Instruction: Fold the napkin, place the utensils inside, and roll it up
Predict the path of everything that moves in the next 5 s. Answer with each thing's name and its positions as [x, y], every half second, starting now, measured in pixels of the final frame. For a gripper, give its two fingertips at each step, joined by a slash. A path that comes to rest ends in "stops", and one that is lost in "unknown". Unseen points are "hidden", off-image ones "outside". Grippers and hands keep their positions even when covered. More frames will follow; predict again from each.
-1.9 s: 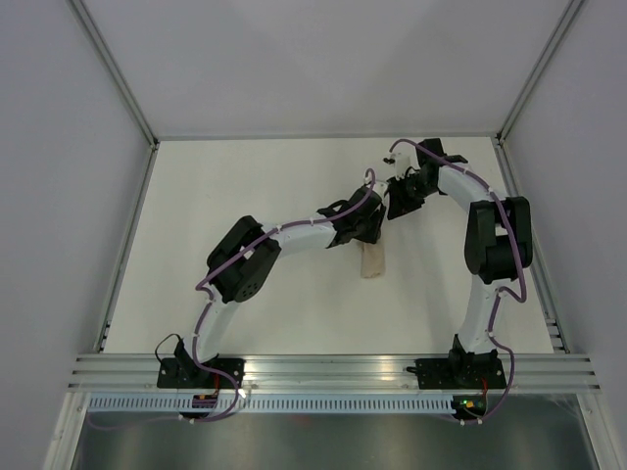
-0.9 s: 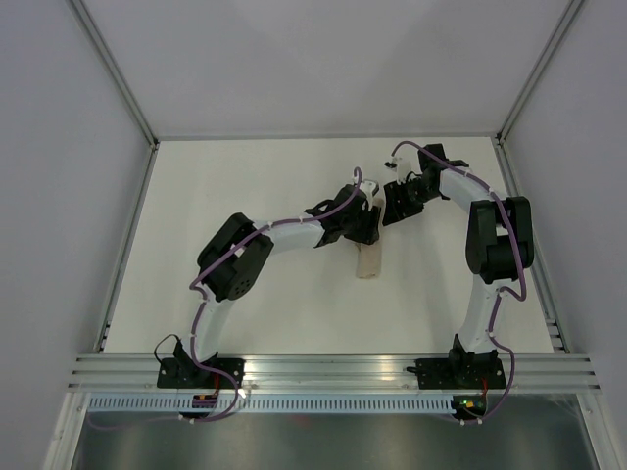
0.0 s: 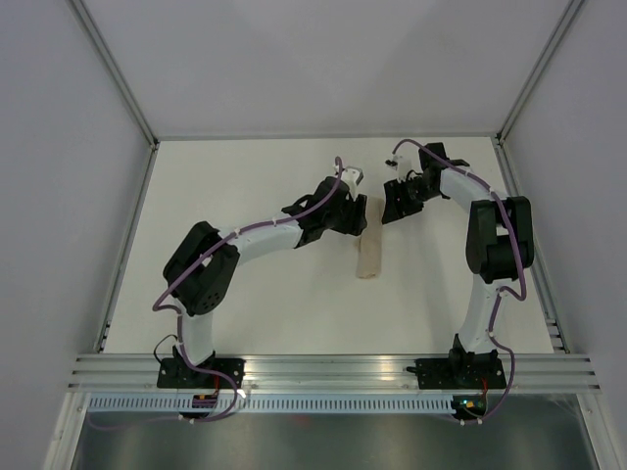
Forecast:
robot's left gripper: [350, 219]/[366, 224] [361, 249]/[371, 254] [369, 259]/[376, 262] [367, 263]/[374, 266] [373, 234]/[384, 238] [376, 215]/[391, 219] [362, 221]/[380, 226] [366, 232]/[381, 237] [366, 237]/[374, 240] [360, 239]/[366, 240] [361, 240]/[365, 239]
robot's right gripper: [383, 221]/[394, 217] [372, 213]/[381, 211] [364, 215]/[371, 214] [364, 215]/[372, 214] [370, 187]/[382, 183] [422, 180]/[437, 180] [435, 193]/[450, 194] [440, 198]/[455, 200] [442, 203]/[456, 204] [440, 208]/[453, 208] [417, 213]/[429, 212]

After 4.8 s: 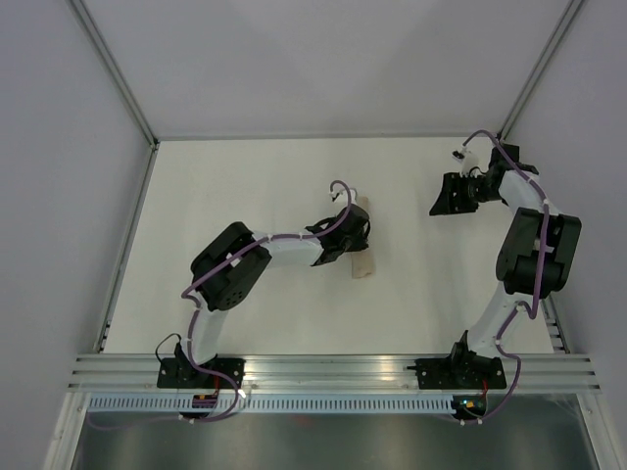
rolled beige napkin: [362, 238] [362, 240] [362, 245] [364, 246] [368, 241] [373, 235] [374, 232] stops
robot's left gripper: [360, 240]/[365, 239] [362, 243]/[365, 241] [363, 248]/[365, 246] [364, 248]/[366, 247] [357, 250]/[366, 245] [353, 251]/[366, 248] [369, 246]/[382, 246] [365, 256]/[375, 257] [360, 258]/[370, 259] [361, 248]/[374, 249] [351, 228]/[366, 229]
robot's right gripper: [430, 213]/[443, 212] [390, 213]/[401, 211] [366, 222]/[378, 220] [359, 225]/[367, 222] [361, 220]/[365, 218] [366, 213]/[370, 212] [369, 210]/[373, 208] [368, 208]/[372, 207] [361, 195]/[375, 189] [371, 196]/[385, 191] [390, 193]/[404, 189]

